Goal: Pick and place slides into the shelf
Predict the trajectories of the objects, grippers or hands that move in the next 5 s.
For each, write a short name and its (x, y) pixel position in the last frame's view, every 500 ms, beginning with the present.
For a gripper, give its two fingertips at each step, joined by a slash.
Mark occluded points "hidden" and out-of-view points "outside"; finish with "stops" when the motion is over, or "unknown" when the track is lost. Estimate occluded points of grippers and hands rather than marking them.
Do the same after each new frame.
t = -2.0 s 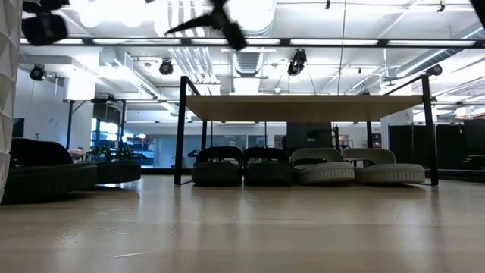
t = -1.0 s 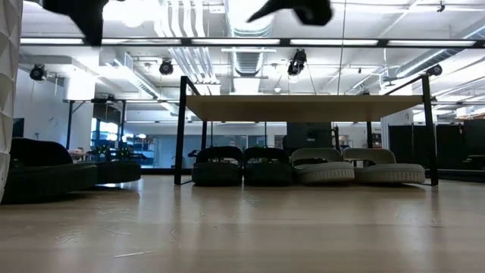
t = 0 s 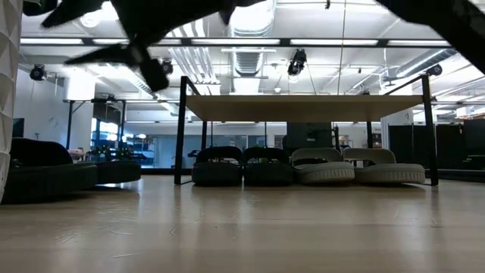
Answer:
robot's left gripper: (96, 9)/(96, 9) (90, 5)/(90, 5) (73, 36)/(73, 36) (67, 62)/(67, 62) outside (11, 75)/(11, 75) (28, 115)/(28, 115) (65, 131)/(65, 131) (69, 129)/(45, 123) (31, 138)/(9, 131) (20, 147)/outside
robot's right gripper: (47, 24)/(67, 57) (32, 72)/(48, 100) (88, 24)/(111, 50) (236, 15)/(261, 26) outside outside outside outside outside outside outside

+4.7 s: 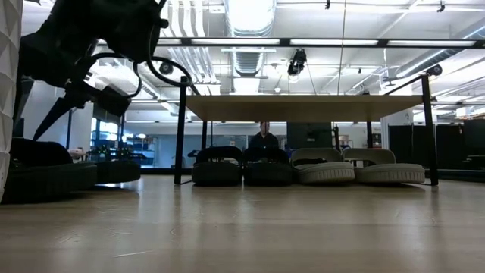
black slide sandal: (74, 165) (72, 163) (67, 158) (66, 153) (94, 124) (152, 55) (210, 7) (253, 21) (280, 39) (283, 44) (283, 45)
robot's left gripper: (30, 139)/(9, 132) (12, 151)/outside (12, 154)/outside outside (23, 141)/(22, 140) (135, 52)/(135, 52) (186, 14)/(186, 14) (256, 30)/(256, 30) (266, 79)/(266, 79) stops

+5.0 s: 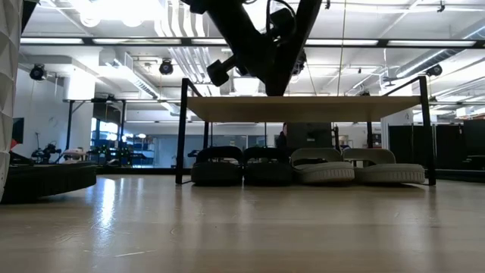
black slide sandal: (283, 45) (282, 47) (283, 51) (292, 60) (305, 67) (326, 66) (353, 82) (353, 82) (353, 82) (353, 82) (349, 81)
robot's left gripper: (268, 77)/(268, 77) (266, 84)/(266, 84) (268, 85)/(264, 87) (272, 86)/(268, 89) (281, 87)/(277, 90) (295, 59)/(292, 63) (269, 82)/(266, 85) outside outside outside outside
robot's right gripper: outside (304, 2)/(305, 2) outside (307, 33)/(307, 33) (307, 41)/(307, 41) (317, 50)/(317, 50) (315, 48)/(315, 48) (344, 54)/(348, 57) (336, 61)/(341, 60) (332, 70)/(330, 60) (320, 88)/(318, 78)

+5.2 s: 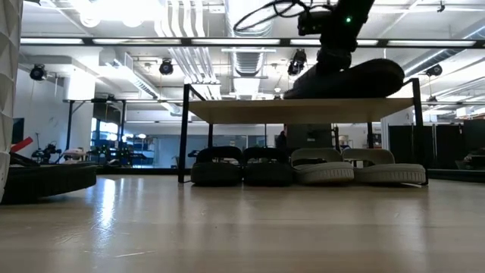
black slide sandal: (346, 81) (373, 79) (380, 77) (369, 83) (366, 84) stops
wooden shelf with black metal frame: (302, 126) (322, 125) (326, 125) stops
black slide sandal: (217, 168) (227, 168) stops
robot's right gripper: (319, 84)/(321, 79) (364, 81)/(364, 80) (360, 85)/(361, 83) (356, 93)/(362, 88) (355, 82)/(358, 75) (354, 78)/(357, 72) (363, 47)/(370, 49) (412, 77)/(412, 77) (399, 85)/(399, 85) (375, 96)/(375, 96) (381, 87)/(381, 87)

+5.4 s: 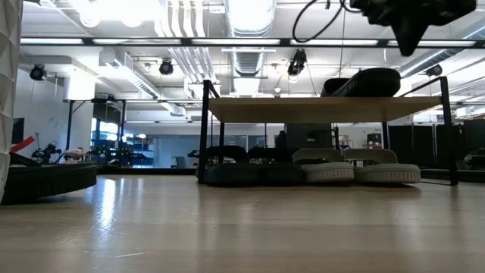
robot's right gripper: (406, 58)/(406, 58) (401, 68)/(401, 68) (380, 76)/(380, 76) (392, 50)/(392, 50) (388, 18)/(388, 18) outside outside outside outside outside outside

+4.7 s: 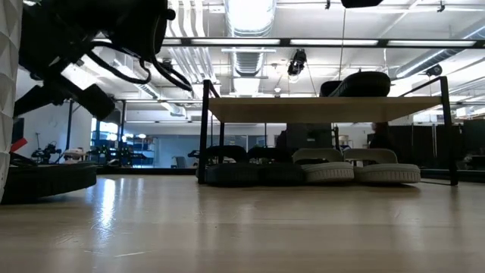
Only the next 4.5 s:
black slide sandal: (36, 179) (39, 169) (42, 159) (47, 135) hidden (191, 0) (226, 11) (235, 14) (245, 18) (250, 14)

